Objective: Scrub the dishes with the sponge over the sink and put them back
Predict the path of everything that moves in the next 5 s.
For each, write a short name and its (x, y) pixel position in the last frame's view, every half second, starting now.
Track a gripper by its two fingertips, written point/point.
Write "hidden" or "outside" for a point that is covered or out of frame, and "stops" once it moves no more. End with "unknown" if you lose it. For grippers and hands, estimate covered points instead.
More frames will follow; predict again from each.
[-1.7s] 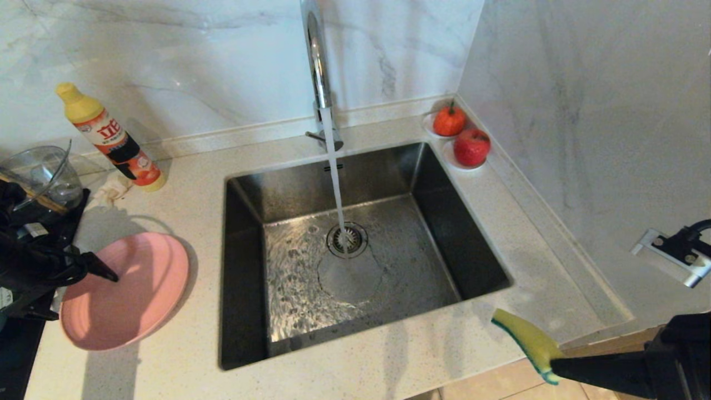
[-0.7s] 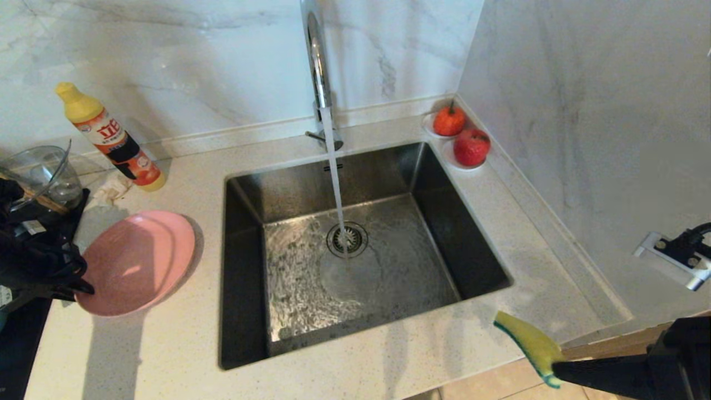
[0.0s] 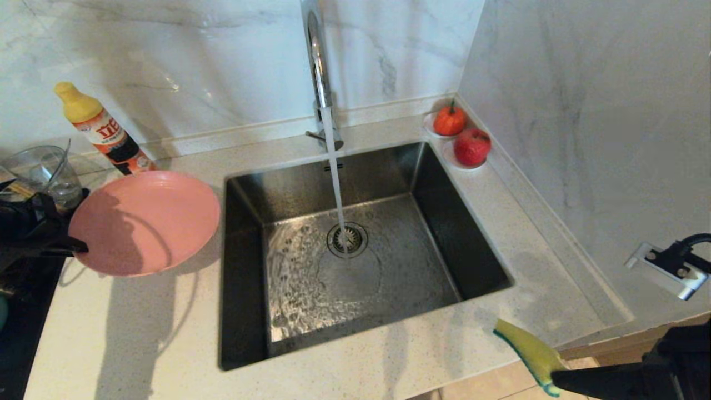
pink plate: (144, 222) (205, 212) (265, 202) (309, 213) (338, 222) (330, 241) (296, 225) (272, 175) (247, 125) (235, 109) (241, 160)
robot's left gripper: (83, 249)/(84, 249) (135, 233)/(136, 232) (213, 225)/(214, 225) (262, 233)/(262, 232) (293, 239)/(294, 239) (302, 266)/(303, 265) (237, 242)/(238, 242) (188, 180)/(189, 179) (168, 121)/(169, 121) (160, 108)/(162, 108) (162, 154)/(163, 154)
robot's right gripper: (553, 374)/(553, 373) (555, 374)/(556, 374) (557, 373)/(557, 372) (546, 362)/(547, 361) (544, 362)/(545, 362) (545, 358)/(546, 358) (551, 364)/(551, 364) (555, 368)/(555, 368) (554, 366)/(555, 366) (557, 368)/(558, 367) (571, 366)/(571, 366)

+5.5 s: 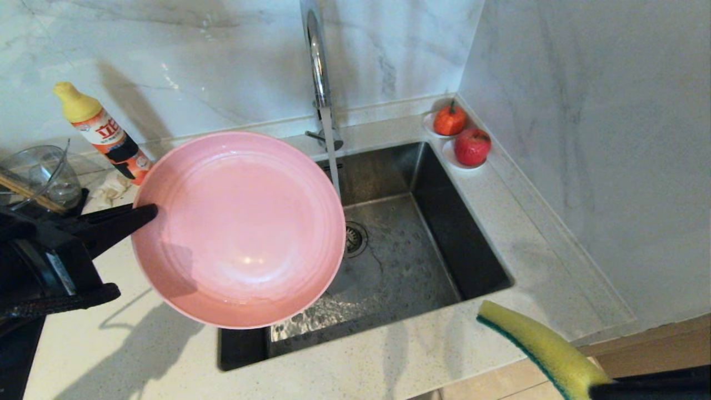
pink plate: (238, 230) (279, 214) (321, 198) (352, 168) (366, 167) (359, 147) (353, 154) (351, 155) (354, 171) (357, 189) (357, 193)
yellow and green sponge: (548, 351) (538, 337) (528, 323) (419, 262) (347, 289) (329, 316) (326, 286) (332, 243) (346, 218) (364, 199) (376, 179)
robot's left gripper: (151, 206)/(152, 206) (182, 178)/(183, 178) (241, 169)/(242, 169) (274, 152)/(274, 152) (292, 153)/(293, 153) (284, 139)/(285, 138) (276, 145)/(277, 145) (273, 145)/(274, 145) (271, 154)/(272, 154) (275, 178)/(277, 178) (272, 178)/(273, 178)
robot's right gripper: (593, 391)/(593, 389) outside (583, 368)/(581, 365) (439, 277)/(440, 276) (343, 322)/(345, 320) (323, 355)/(325, 353) (308, 319)/(311, 318) (329, 253)/(331, 253) (350, 207)/(351, 207) (364, 182)/(365, 182) (372, 159)/(374, 159)

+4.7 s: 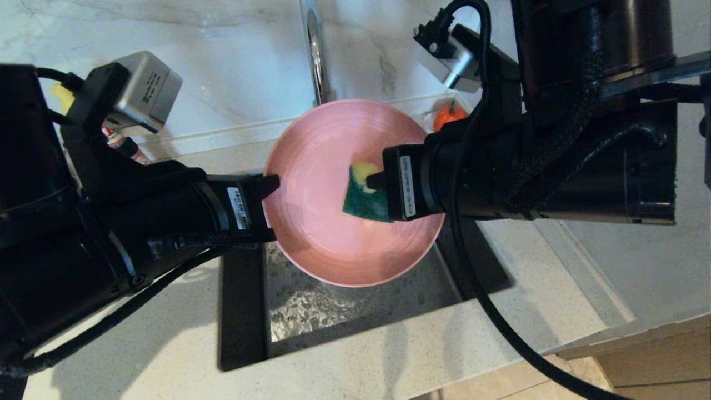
pink plate: (355, 192) (358, 194) (355, 182) (352, 168) (349, 162) (348, 177) (347, 175) (350, 149) (349, 136) (341, 160) (341, 165)
yellow and green sponge: (371, 192) (379, 167) (371, 177) (361, 190) (357, 191) (371, 163) (378, 155) (373, 176) (372, 185) (380, 163) (363, 163)
robot's left gripper: (273, 178)/(274, 178) (273, 178)/(274, 179) (281, 165)/(282, 165) (274, 145)/(275, 145) (268, 147)/(269, 147) (266, 170)/(267, 170) (275, 156)/(276, 156) (279, 130)/(280, 130) (268, 126)/(269, 126) (257, 142)/(258, 142) (262, 161)/(263, 161)
robot's right gripper: (367, 176)/(369, 176) (374, 149)/(375, 149) (317, 184)/(319, 183) (323, 237)/(324, 237) (387, 200)/(388, 200) (405, 153)/(406, 153) (377, 173)/(379, 172) (360, 199)/(362, 198) (370, 186)/(372, 186) (383, 152)/(385, 152) (365, 147)/(366, 147)

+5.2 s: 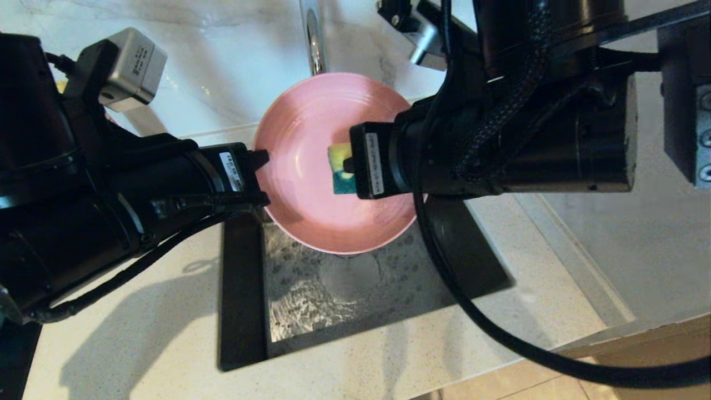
pink plate: (342, 163) (343, 155) (341, 168) (337, 159) (333, 147) (330, 186) (326, 225) (327, 239) (332, 234) (339, 218) (348, 219)
yellow and green sponge: (352, 168) (317, 190) (331, 159) (347, 174) (362, 196) (369, 165) (375, 135) (409, 132) (462, 145) (471, 159) (467, 163)
robot's left gripper: (262, 153)/(263, 153) (261, 146)/(262, 146) (262, 160)/(263, 160) (250, 154)/(251, 153) (251, 141)/(252, 141) (260, 181)/(261, 181) (256, 216)/(257, 216) (257, 255)/(258, 254) (275, 251)/(275, 250) (287, 220)/(287, 220) (300, 233)/(300, 232)
robot's right gripper: (343, 160)/(345, 160) (302, 192)/(304, 192) (325, 146)/(326, 146) (364, 140)/(366, 140) (356, 194)/(357, 194) (322, 191)/(324, 191) (346, 167)/(348, 166) (444, 91)/(445, 91) (491, 145)/(492, 145) (482, 159)/(483, 159) (485, 168)/(486, 168)

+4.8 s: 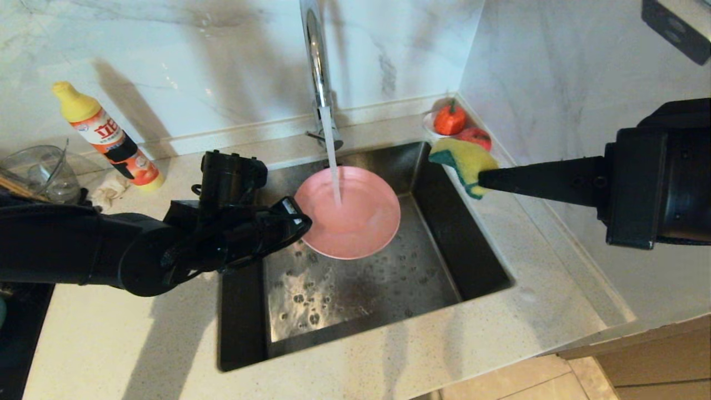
pink plate: (347, 212) (349, 229) (335, 232) (319, 228) (316, 227) (294, 218) (263, 190) (256, 162) (249, 166) (240, 184) (230, 202)
yellow and green sponge: (467, 164) (468, 161) (473, 171) (476, 181) (477, 184) (482, 188) (486, 195) (490, 195) (492, 200) (492, 208) (493, 217)
robot's left gripper: (298, 222)/(298, 222) (301, 242)/(302, 241) (290, 242)/(290, 241) (264, 236)/(264, 236) (268, 237)/(269, 237) (247, 227)/(247, 227) (210, 187)/(211, 187) (188, 154)/(189, 154) (167, 122)/(168, 122) (145, 103)/(146, 104) (163, 184)/(164, 184)
robot's right gripper: (482, 170)/(483, 170) (485, 166)/(486, 166) (492, 179)/(493, 178) (491, 187)/(492, 187) (491, 193)/(492, 193) (496, 192)/(497, 192) (501, 205)/(502, 205) (504, 203)/(505, 203) (508, 204)/(509, 204) (509, 205)/(509, 205) (508, 227)/(509, 227)

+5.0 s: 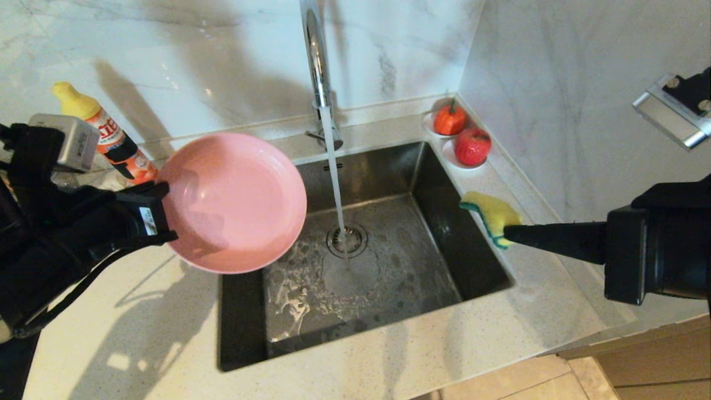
pink plate: (230, 202) (192, 223) (127, 234) (102, 257) (103, 266) (101, 272) (95, 276) stops
yellow and green sponge: (493, 217) (491, 223) (488, 231) (484, 231) (476, 231) (472, 231) (472, 230) (472, 232) (474, 234) (479, 239) (480, 242)
robot's left gripper: (163, 184)/(164, 184) (114, 210)/(115, 209) (43, 243)/(44, 243) (24, 272)/(25, 271) (40, 294)/(41, 293) (35, 305)/(36, 304) (21, 314)/(43, 298) (0, 300)/(47, 267) (34, 228)/(41, 223) (103, 177)/(104, 177) (31, 201)/(32, 201)
robot's right gripper: (508, 227)/(509, 227) (507, 232)/(508, 232) (504, 240)/(505, 240) (494, 243)/(495, 243) (483, 238)/(484, 238) (482, 239)/(483, 239) (480, 239)/(481, 239) (481, 241)/(482, 241) (483, 242)/(484, 242) (486, 247)/(487, 247) (487, 252)/(488, 252)

